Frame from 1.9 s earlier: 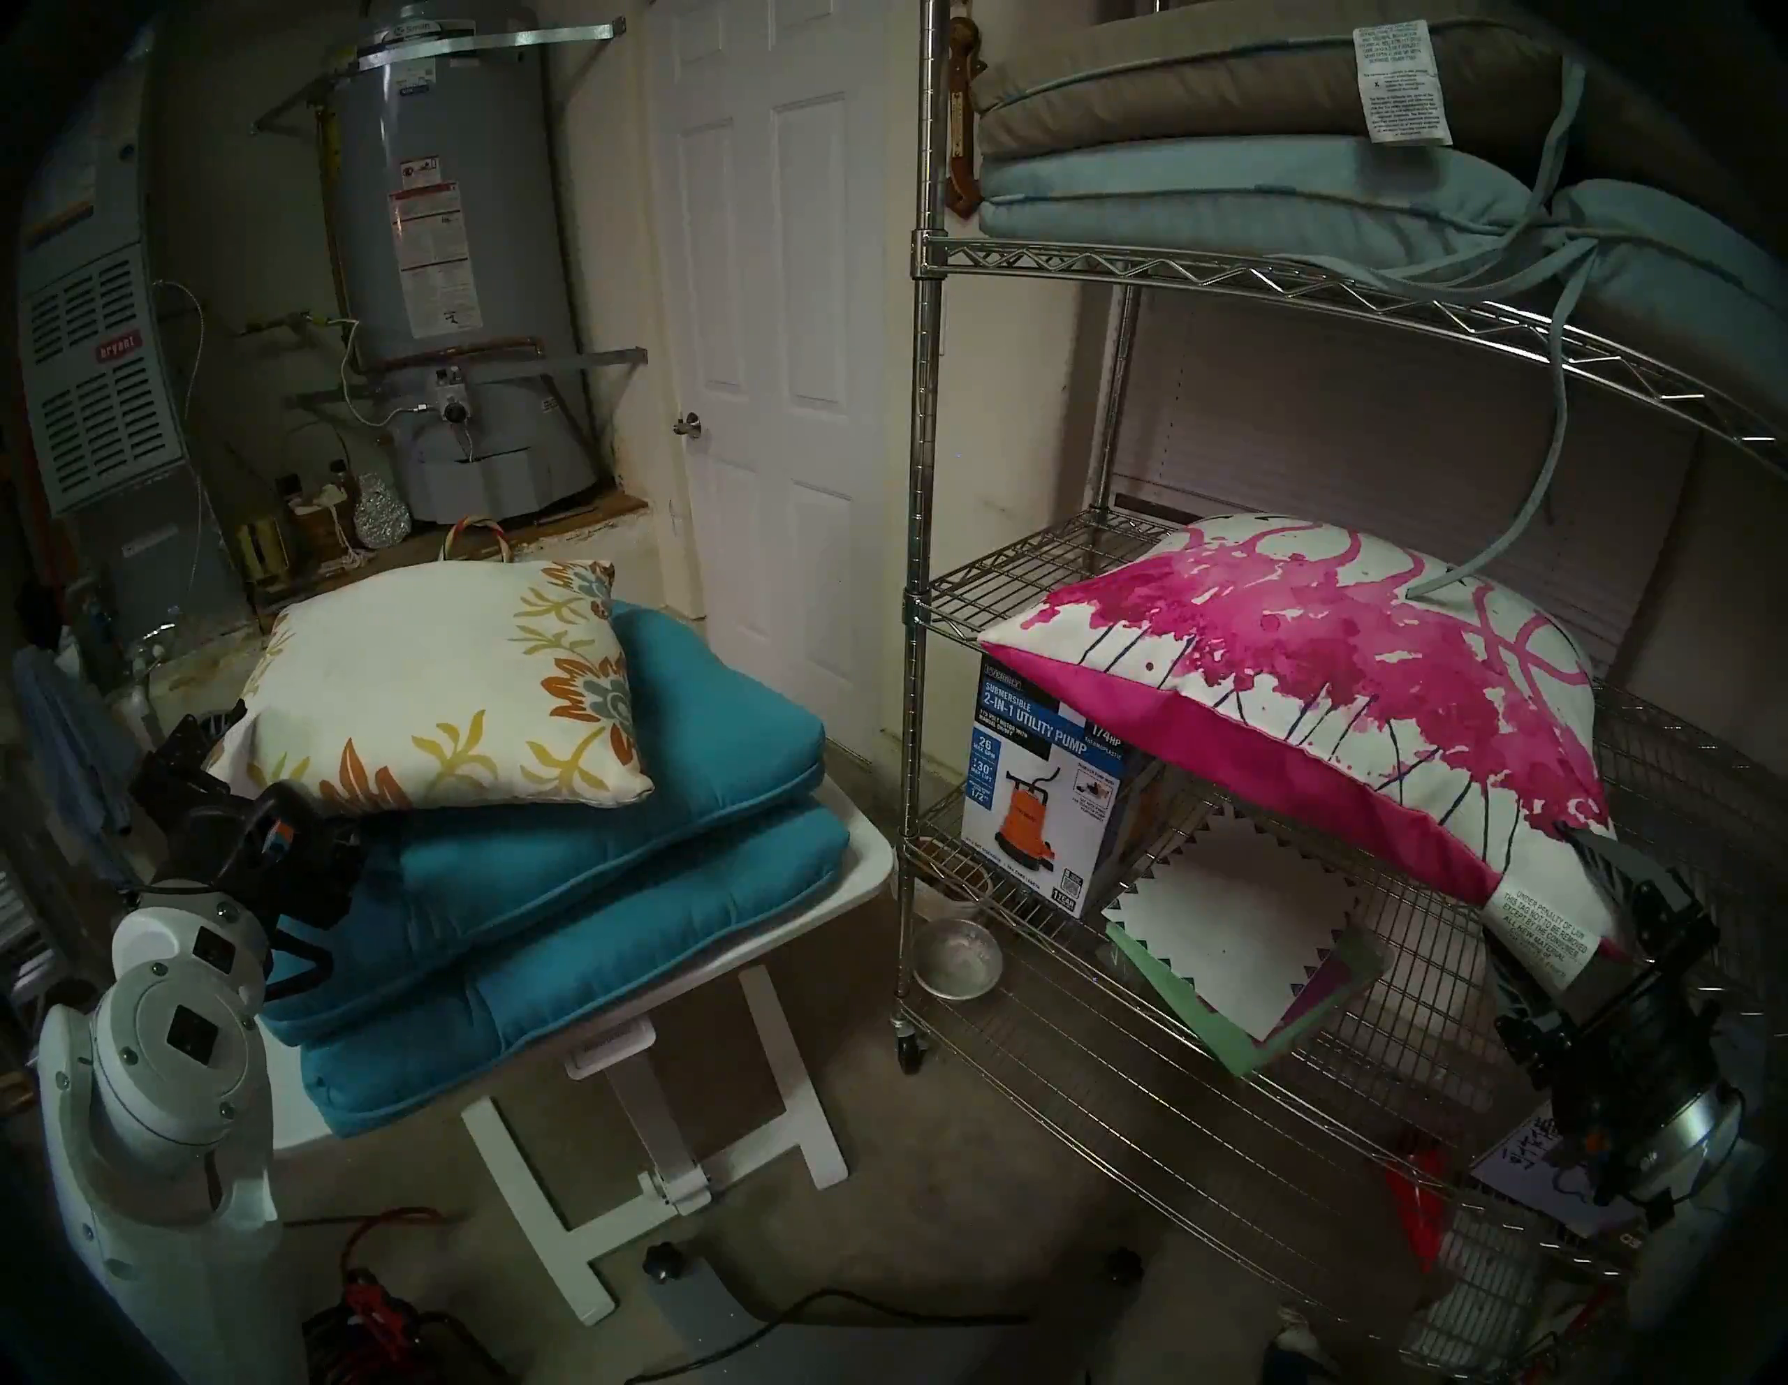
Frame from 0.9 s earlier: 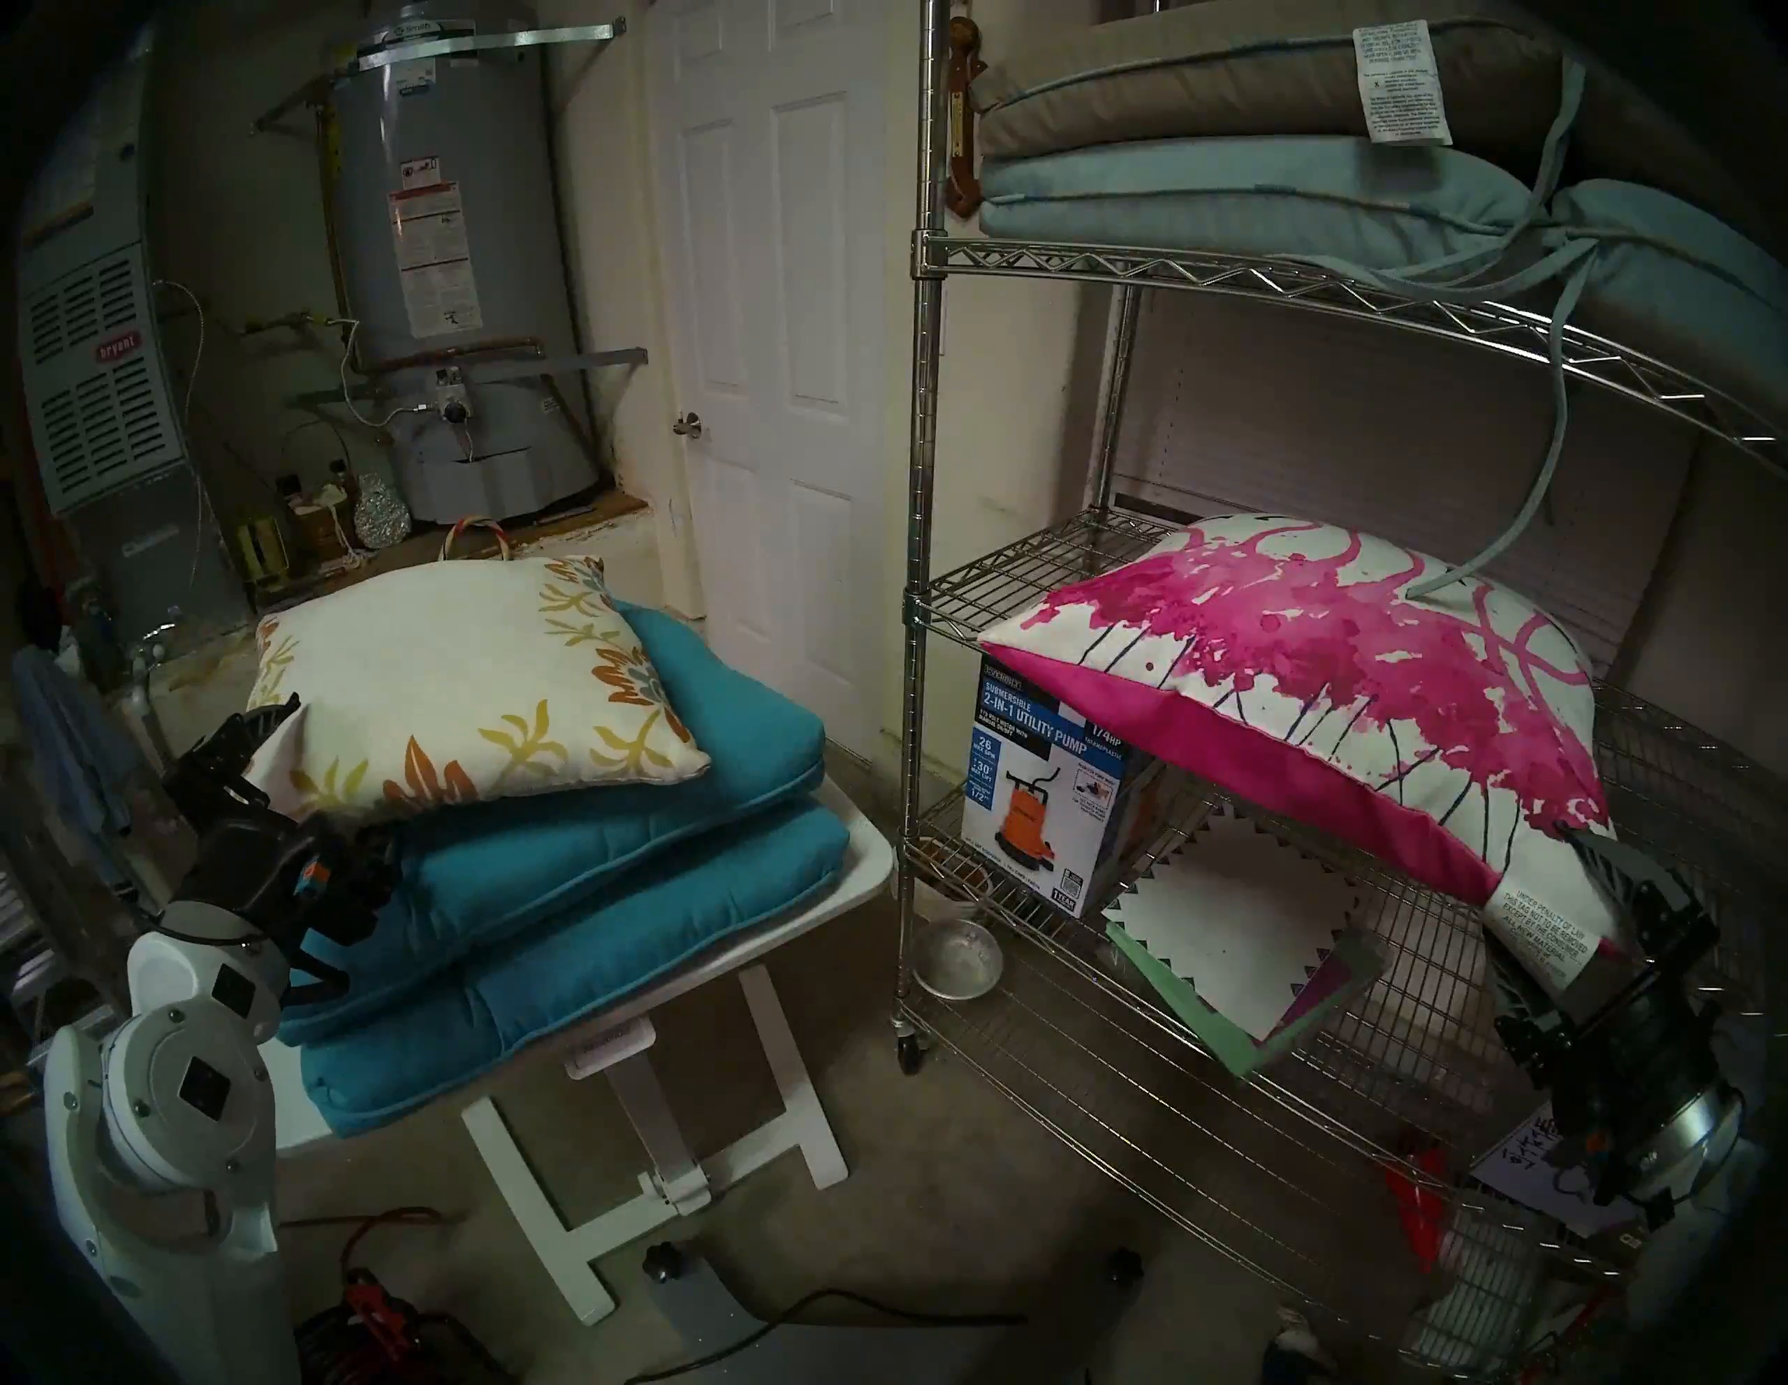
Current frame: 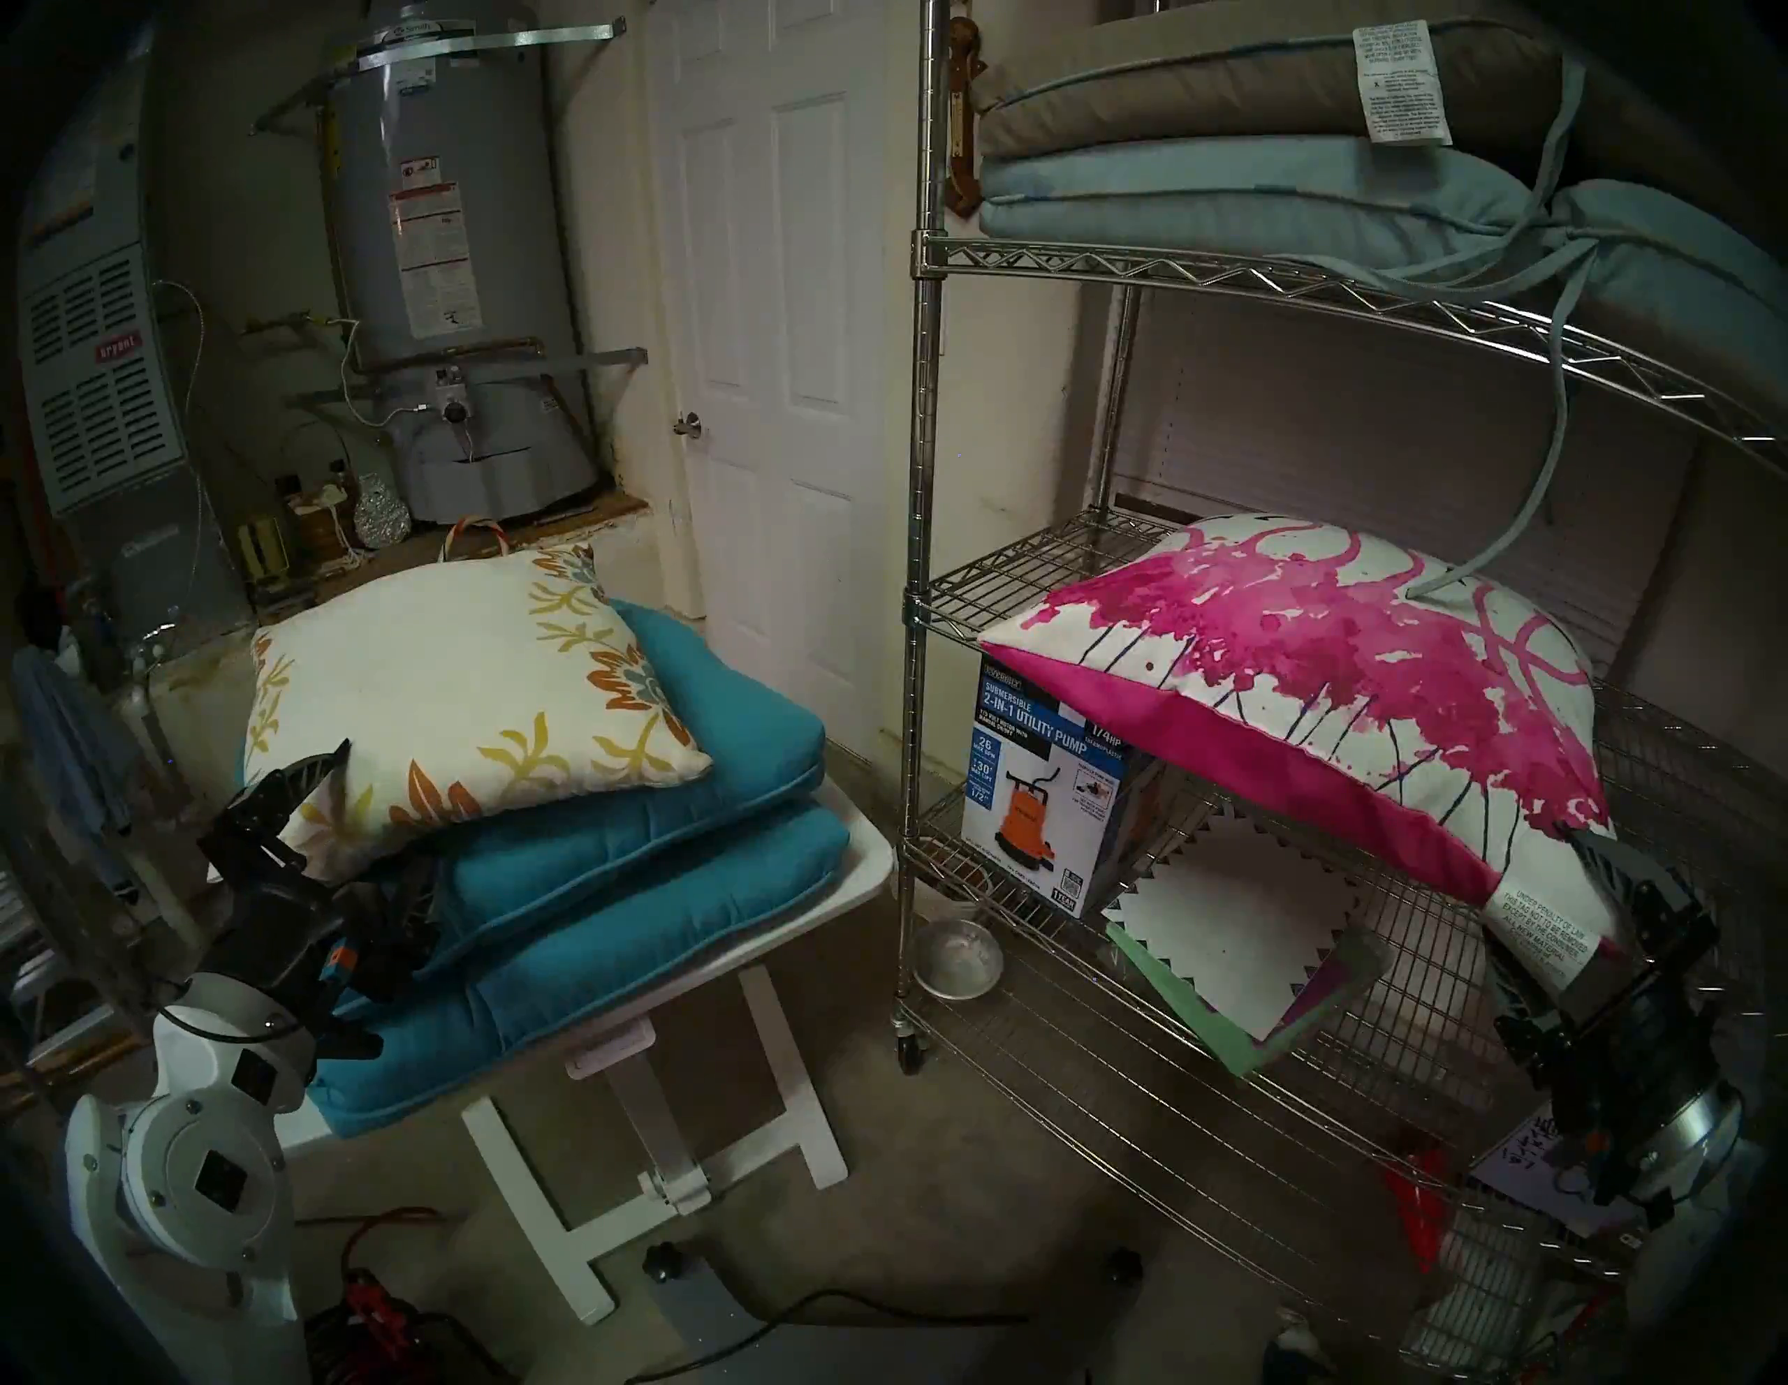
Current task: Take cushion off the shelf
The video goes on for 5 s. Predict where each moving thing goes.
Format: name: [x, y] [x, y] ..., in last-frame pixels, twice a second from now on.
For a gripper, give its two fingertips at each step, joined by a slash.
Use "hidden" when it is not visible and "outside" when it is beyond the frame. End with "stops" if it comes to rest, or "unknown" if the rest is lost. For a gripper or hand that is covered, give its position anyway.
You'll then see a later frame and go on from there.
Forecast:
robot's left gripper: [342, 758]/[428, 840] [441, 758]/[524, 843] [528, 759]/[608, 846] [635, 743]/[711, 835] [682, 669]/[746, 762] [713, 634]/[752, 731] [773, 633]/[792, 722] [835, 611]/[847, 695] [917, 576]/[921, 658] [996, 552]/[996, 635] [1036, 544]/[1036, 629]

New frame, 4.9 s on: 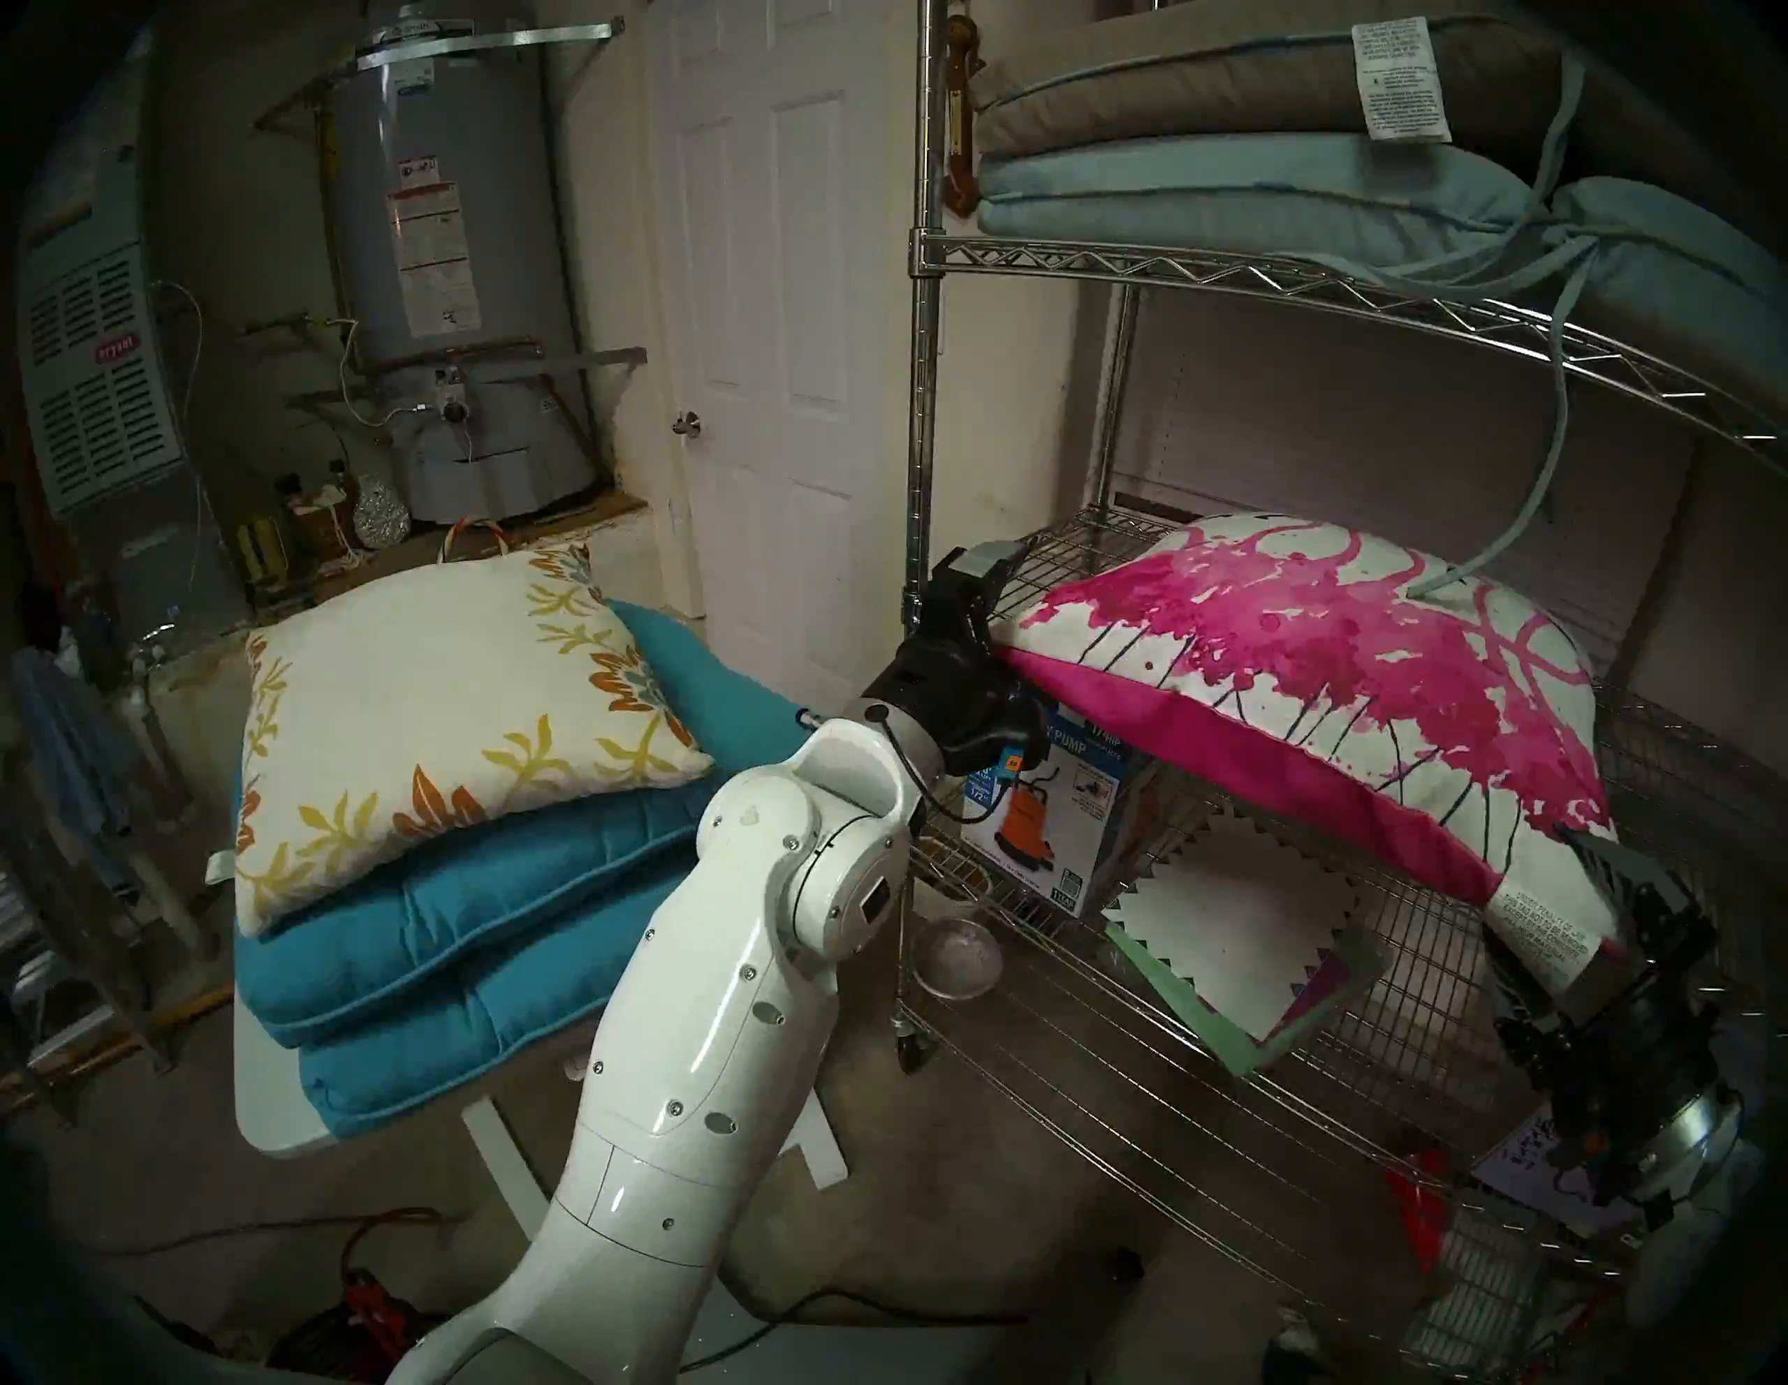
pink flamingo cushion: [1324, 698] [1324, 698] [1328, 700] [1334, 700] [1340, 697] [1347, 695] [1347, 695] [1347, 695] [1328, 680] [1312, 660] [1304, 642]
robot's left gripper: [1032, 545]/[1032, 629] [1046, 546]/[1046, 632] [1055, 574]/[1051, 661] [1068, 606]/[1055, 692] [1086, 608]/[1068, 691] [1108, 596]/[1084, 675] [1119, 593]/[1096, 670] [1097, 638]/[1096, 646] [1070, 632]/[1070, 641] [1046, 601]/[1047, 610] [1039, 572]/[1040, 581]
robot's right gripper: [1568, 836]/[1491, 916] [1568, 836]/[1492, 916] [1568, 836]/[1491, 916] [1568, 836]/[1492, 916] [1568, 836]/[1492, 916] [1568, 836]/[1492, 916] [1569, 836]/[1493, 916] [1549, 865]/[1541, 873] [1559, 820]/[1551, 829] [1571, 767]/[1562, 776] [1613, 714]/[1604, 723]

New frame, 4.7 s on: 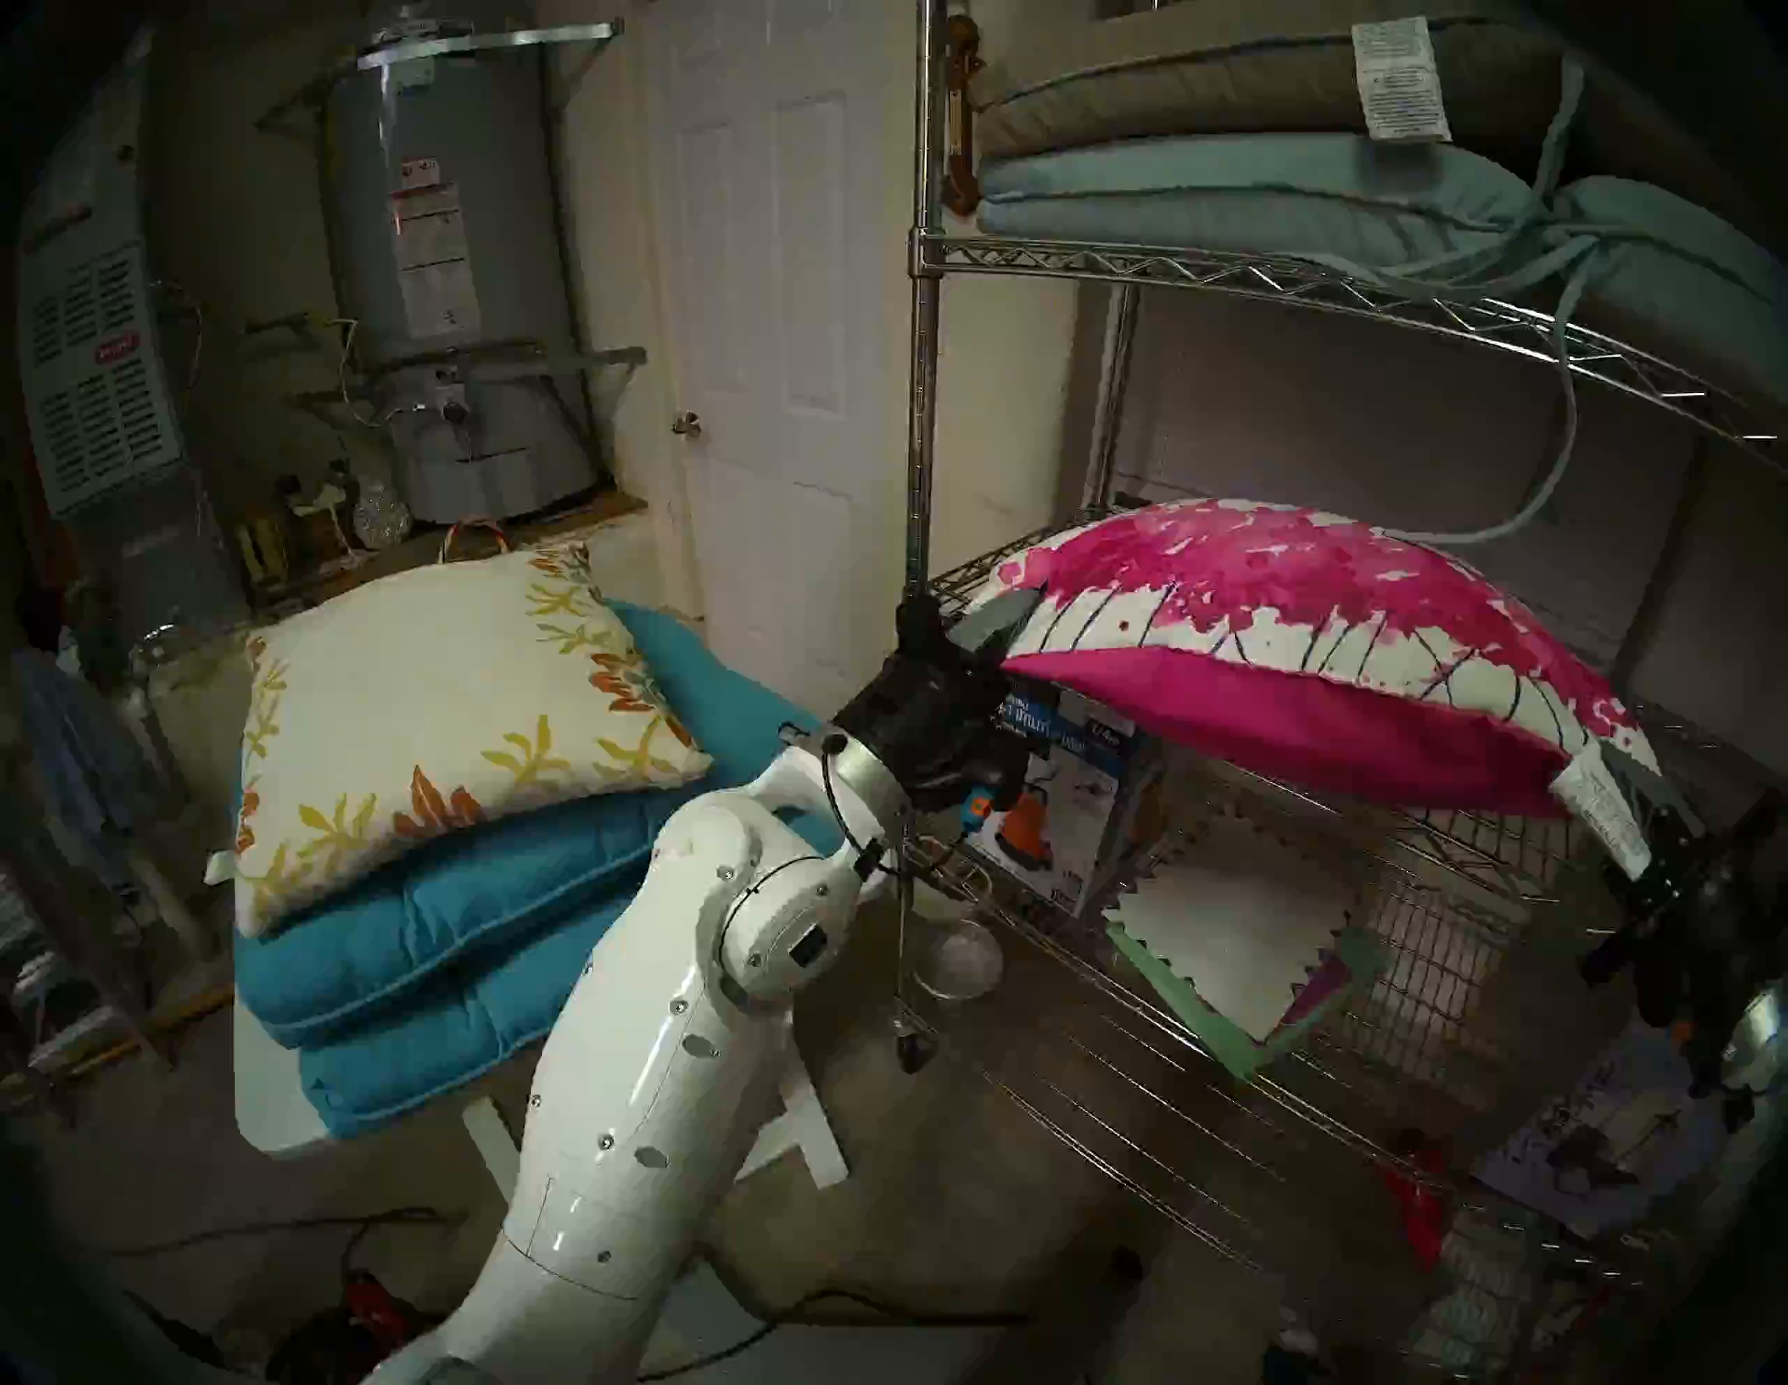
pink flamingo cushion: [1310, 653] [1299, 634] [1311, 630] [1297, 615] [1262, 609] [1204, 603] [1154, 575] [1115, 547] [1076, 514] [1020, 466] [992, 429]
robot's left gripper: [1045, 593]/[1045, 602] [1023, 555]/[1025, 565] [1021, 559]/[1023, 569] [1014, 548]/[1017, 559] [899, 507]/[903, 518] [814, 501]/[820, 513] [735, 451]/[742, 463] [698, 424]/[705, 437] [640, 387]/[648, 400] [573, 346]/[582, 359] [556, 339]/[564, 352]
robot's right gripper: [1588, 747]/[1580, 757] [1614, 702]/[1605, 712] [1626, 689]/[1618, 698] [1651, 625]/[1646, 634] [1653, 613]/[1648, 623] [1632, 566]/[1624, 577] [1600, 465]/[1593, 476] [1567, 385]/[1560, 395] [1506, 283]/[1501, 294] [1430, 187]/[1425, 198] [1360, 113]/[1357, 121]

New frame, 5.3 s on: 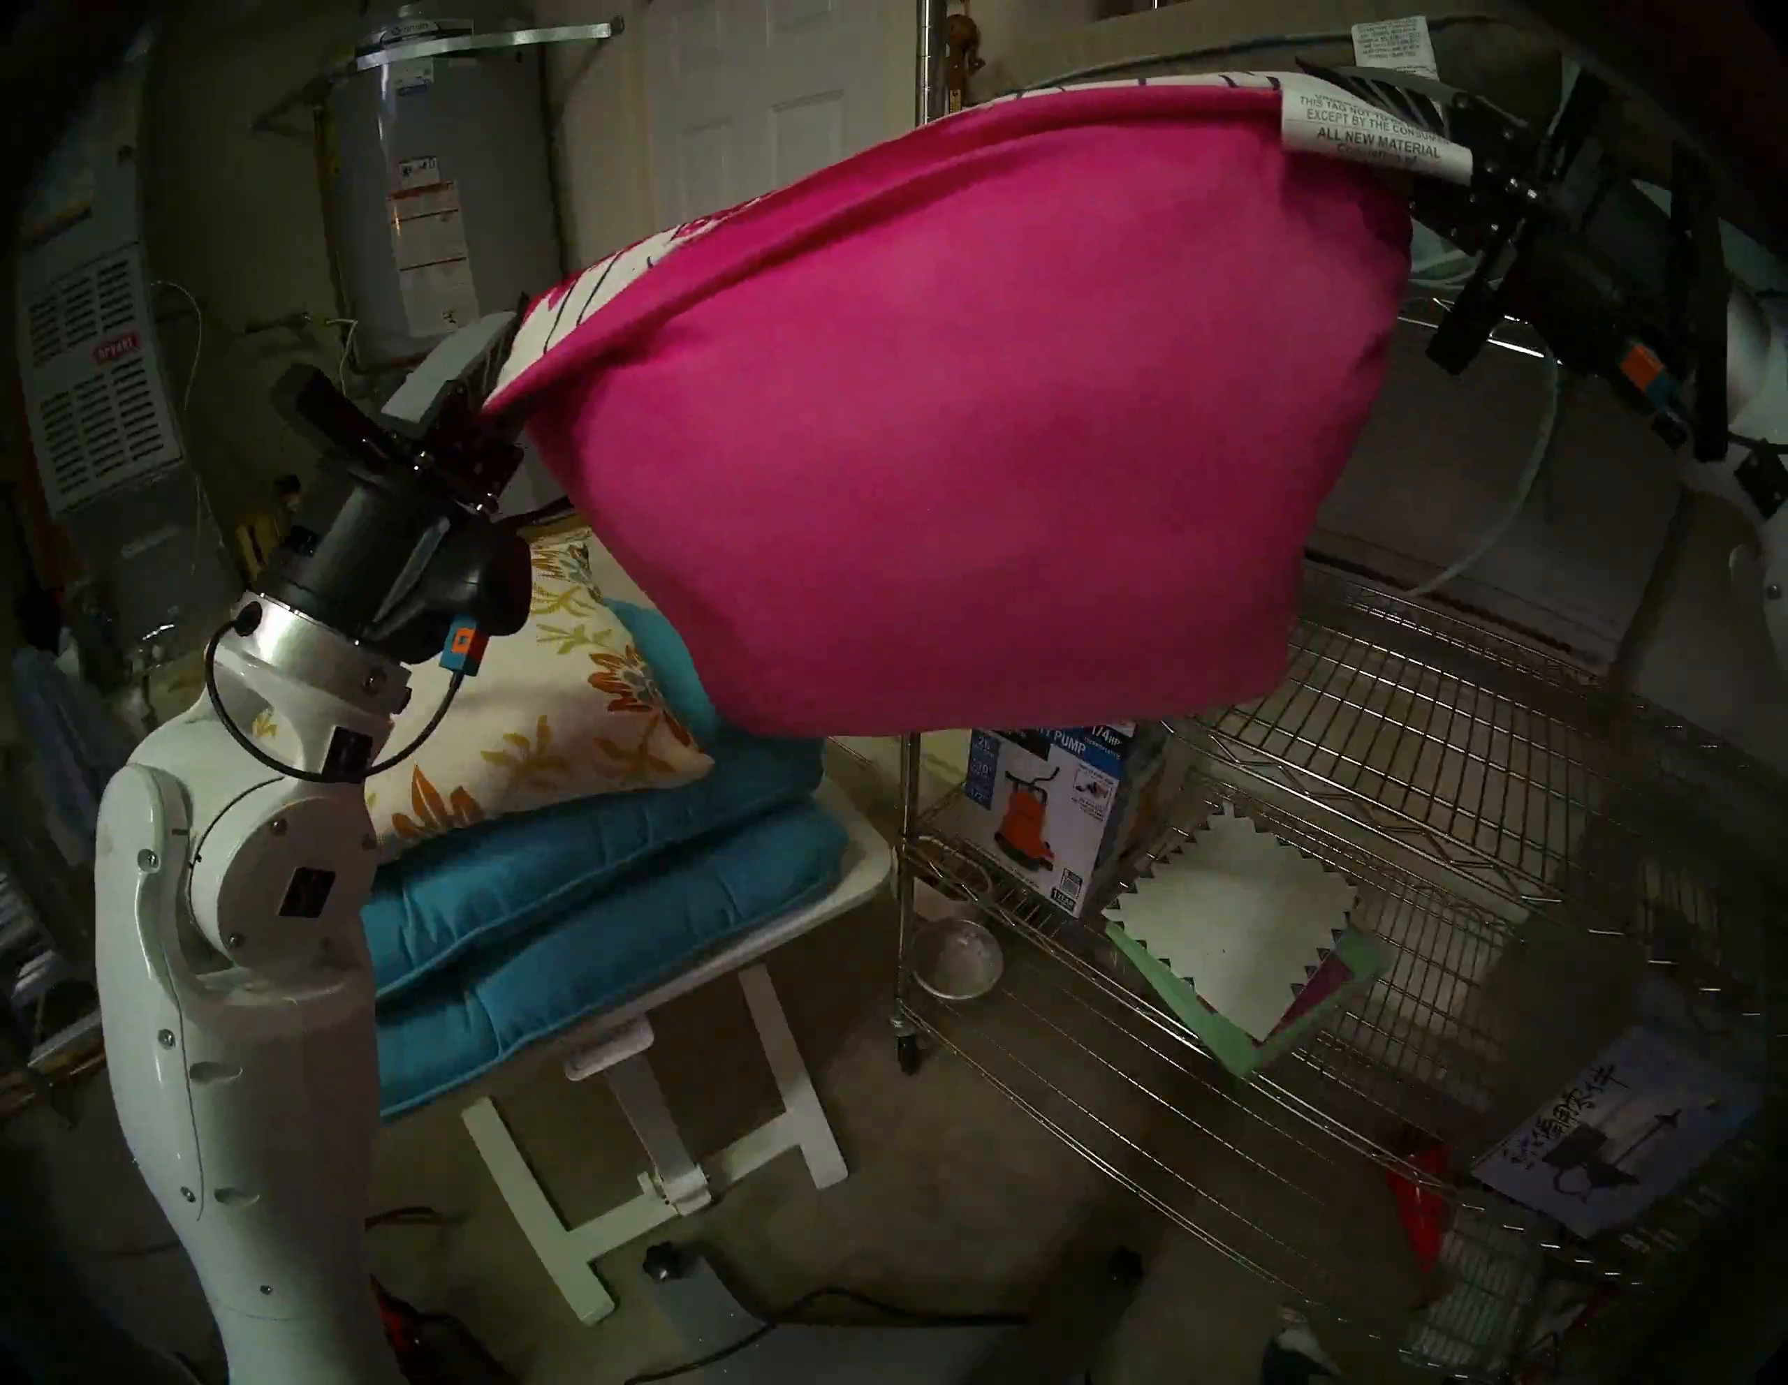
pink flamingo cushion: [964, 413] [900, 397] [874, 385] [846, 382] [819, 398] [783, 405] [721, 401] [628, 405] [543, 439] [458, 473] [412, 529]
robot's left gripper: [525, 309]/[534, 322] [456, 227]/[464, 239] [434, 172]/[439, 182] [428, 144]/[433, 153] [419, 139]/[422, 148] [408, 143]/[411, 151] [363, 169]/[365, 176] [267, 266]/[268, 272] [242, 307]/[243, 313] [245, 287]/[244, 291] outside
robot's right gripper: [1328, 87]/[1327, 95] [1291, 75]/[1288, 86] [1268, 80]/[1265, 91] [1246, 91]/[1243, 103] [1219, 112]/[1215, 125] [1197, 121]/[1192, 136] [1191, 128]/[1187, 141] [1246, 110]/[1244, 116] [1268, 116]/[1266, 122] [1264, 173]/[1262, 179] [1277, 191]/[1201, 349]

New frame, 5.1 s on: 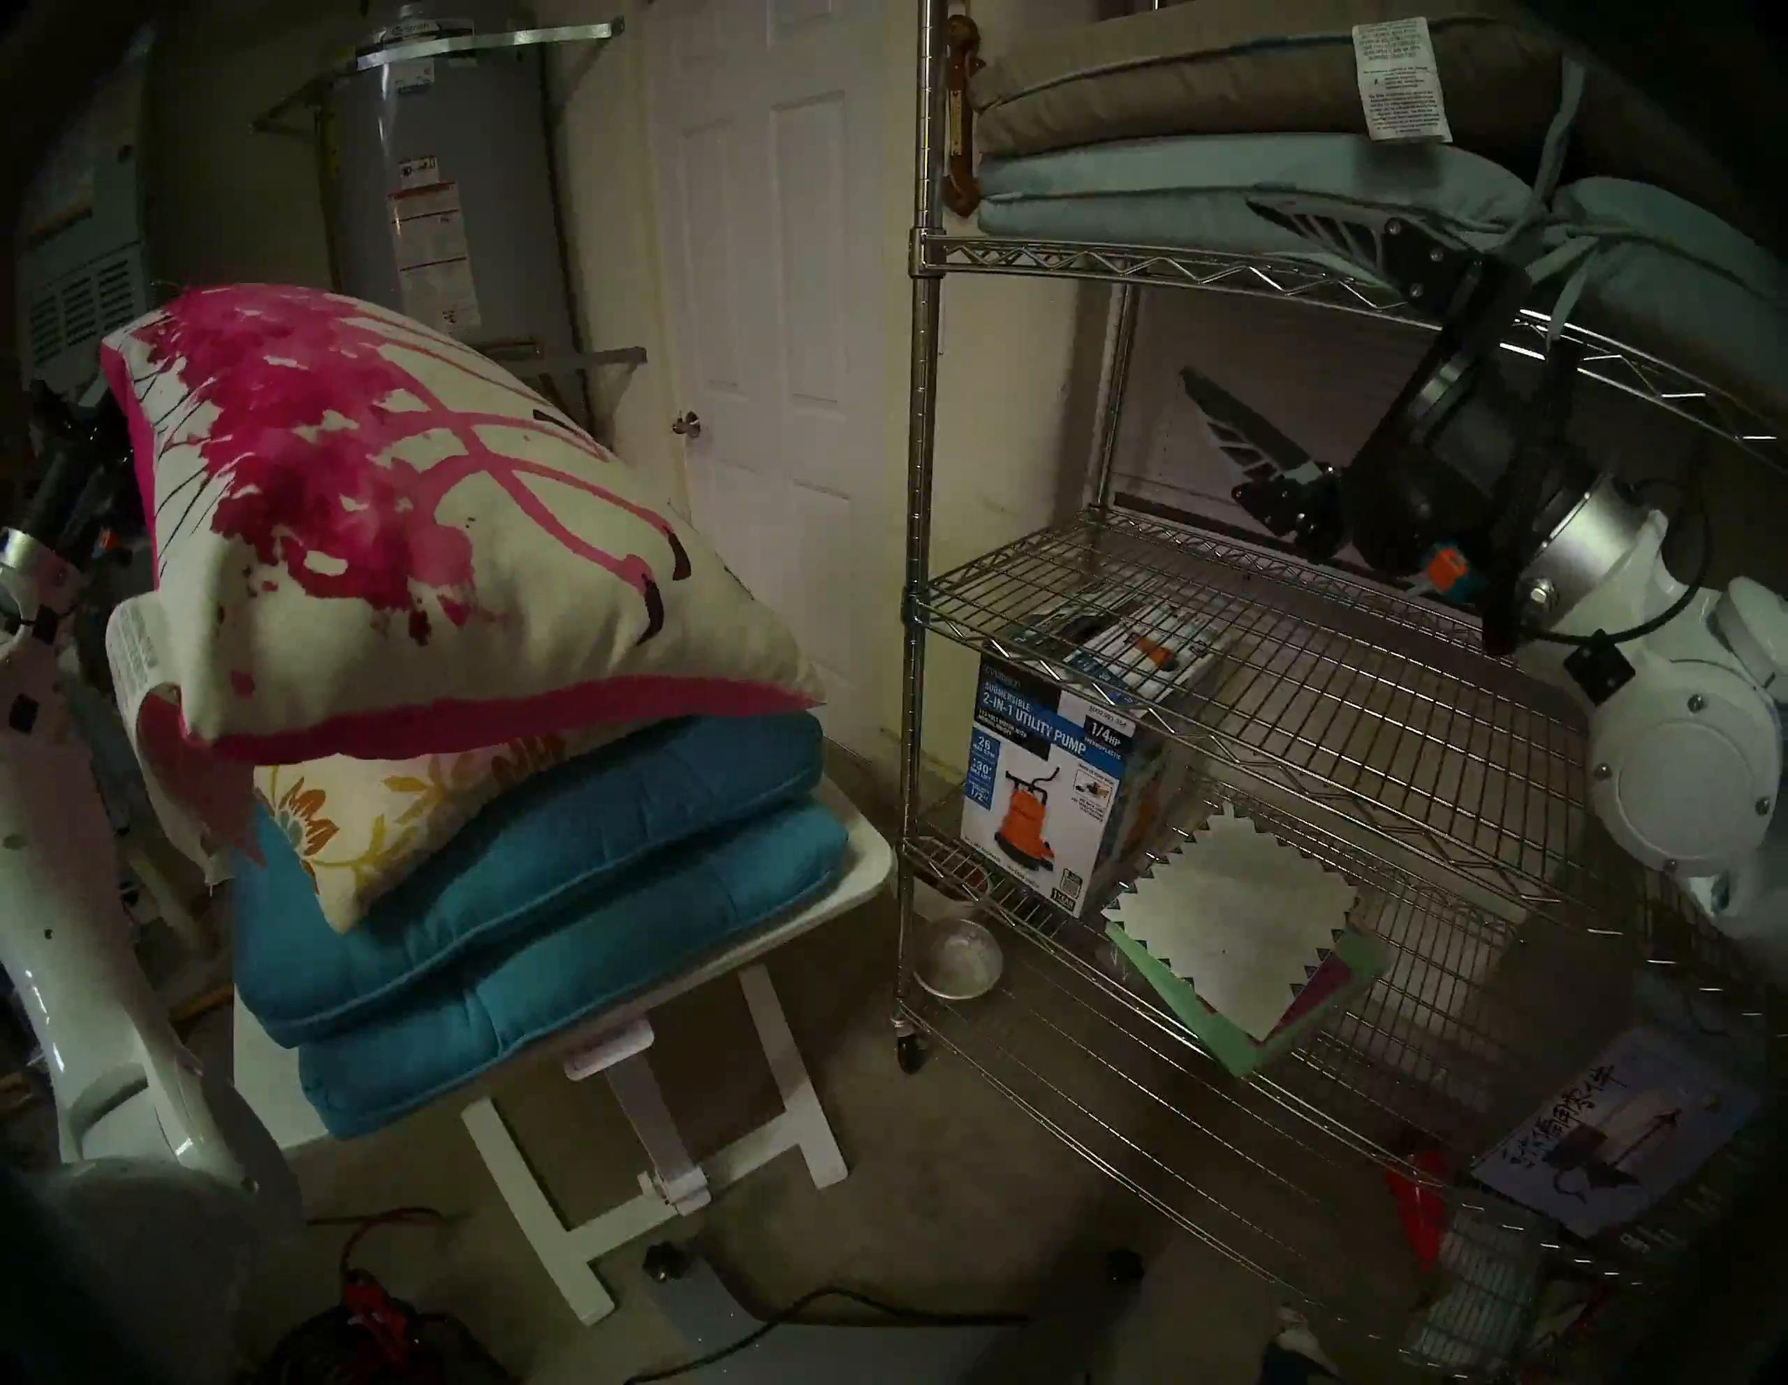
pink flamingo cushion: [405, 542] [360, 567] [342, 603] [323, 639] [304, 676] [289, 679] [289, 634] [309, 578] [335, 533] [348, 516] [354, 534]
cream floral cushion: [416, 729] [419, 734] [425, 737] [430, 740] [436, 743] [438, 742] [438, 733] [450, 713] [459, 700] stops
robot's left gripper: outside outside outside outside outside outside [121, 602]/[121, 605] [149, 541]/[152, 545] [189, 510]/[193, 515] [210, 476]/[214, 481] [197, 468]/[201, 472]
robot's right gripper: [1279, 208]/[1203, 363] [1305, 251]/[1227, 395] [1309, 287]/[1230, 426] [1308, 310]/[1227, 447] [1330, 323]/[1243, 457] [1334, 354]/[1245, 485] [1331, 381]/[1243, 510] [1339, 398]/[1248, 524] [1366, 404]/[1270, 529] [1388, 412]/[1287, 536] [1398, 421]/[1294, 544]

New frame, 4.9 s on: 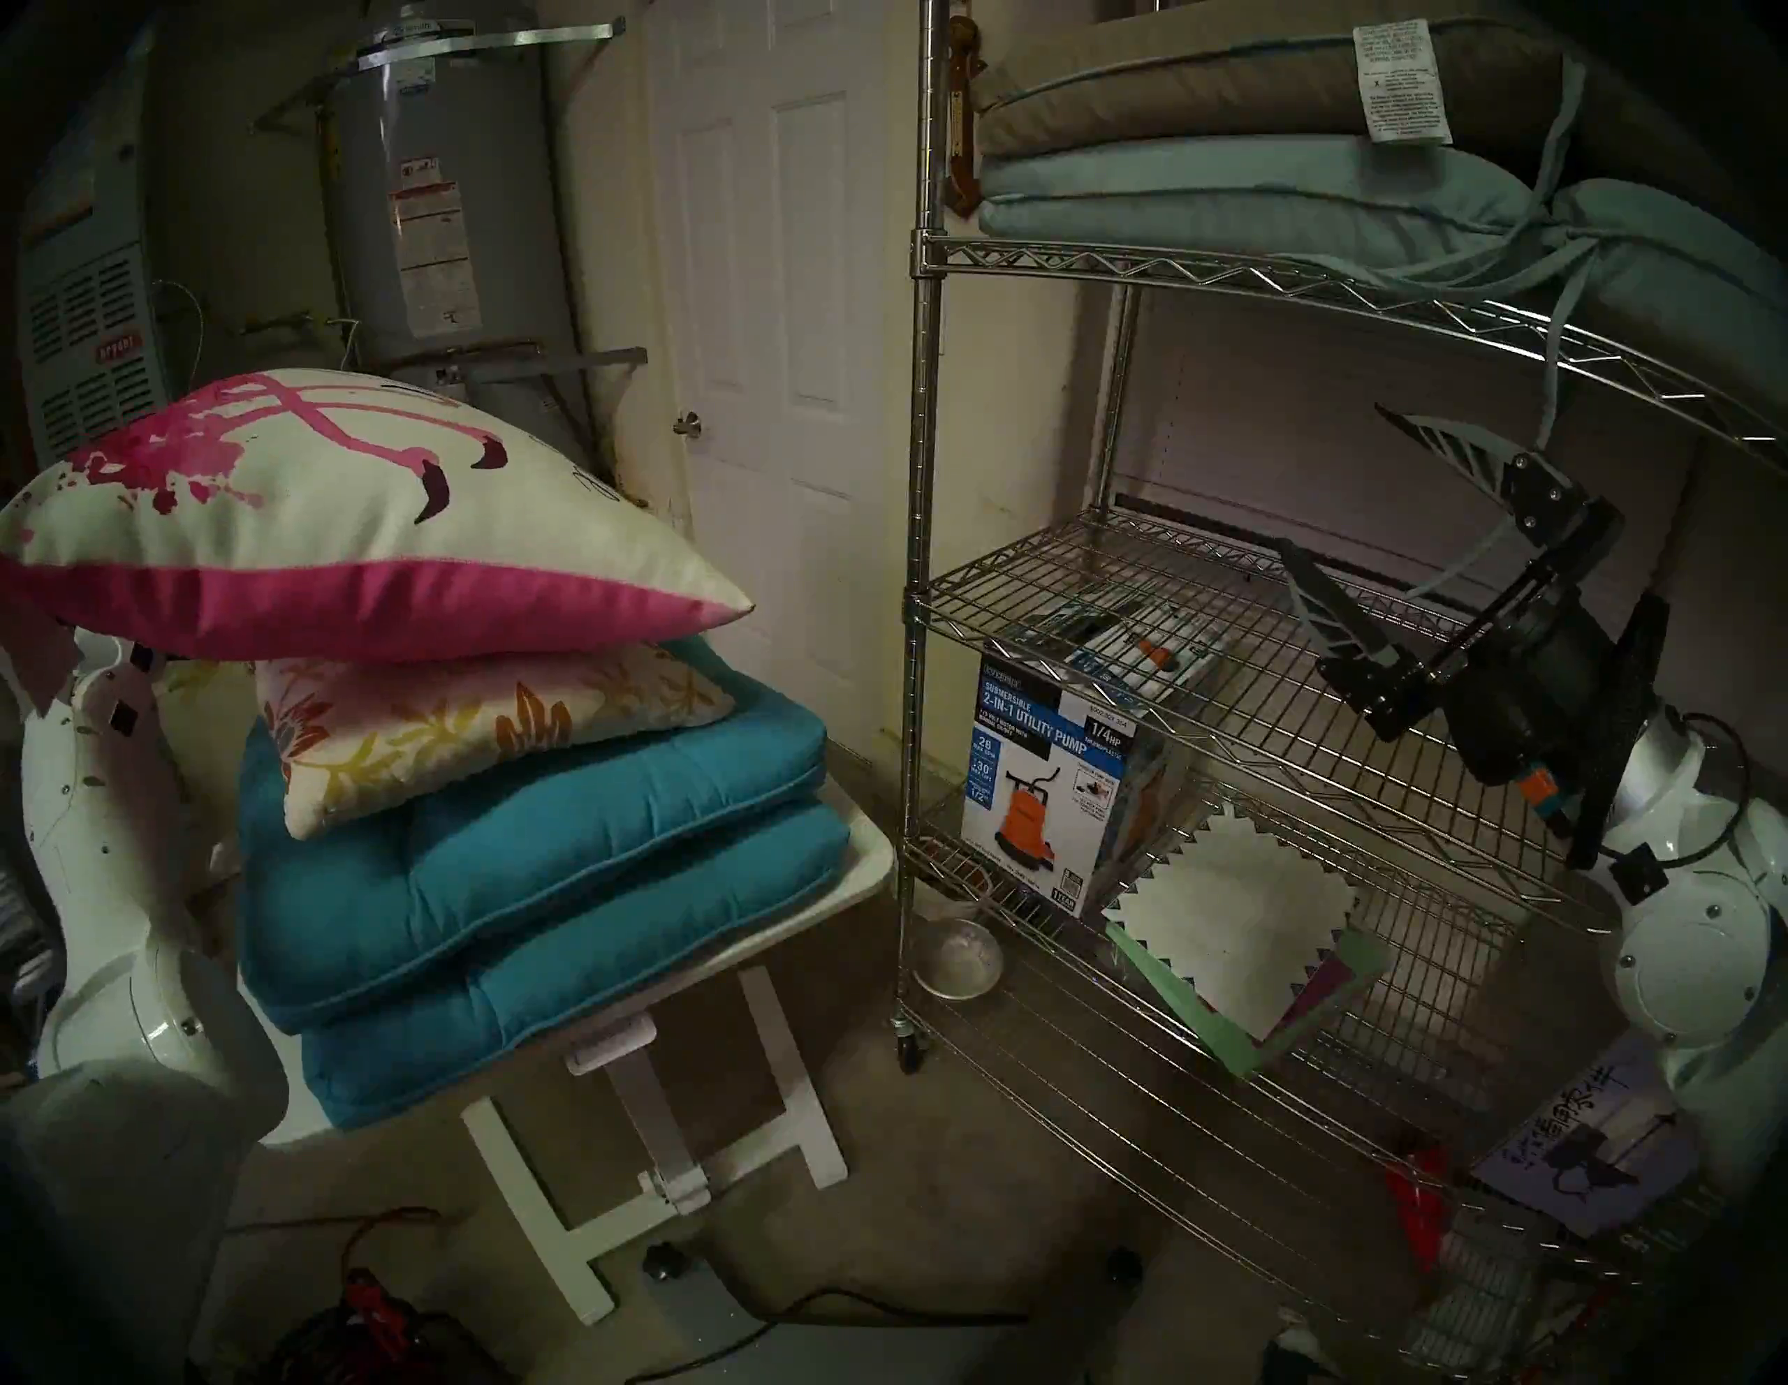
pink flamingo cushion: [355, 519] [352, 592] [341, 659] [359, 675] [373, 686] [368, 681] [358, 681] [341, 688] [326, 695] stops
cream floral cushion: [461, 698] [461, 723] stops
robot's left gripper: [203, 463]/[206, 467] [175, 510]/[179, 513] [158, 578]/[163, 581] [156, 623]/[161, 626] [148, 629]/[153, 632] [123, 615]/[179, 648] [120, 612]/[166, 648] outside/[127, 665] outside stops
robot's right gripper: [1399, 417]/[1295, 541] [1391, 430]/[1286, 554] [1376, 441]/[1271, 567] [1342, 469]/[1242, 594] [1324, 484]/[1229, 608] [1334, 482]/[1239, 603] [1328, 484]/[1235, 605] [1308, 496]/[1217, 616] [1281, 514]/[1195, 633] [1268, 517]/[1184, 634] [1264, 511]/[1180, 629]

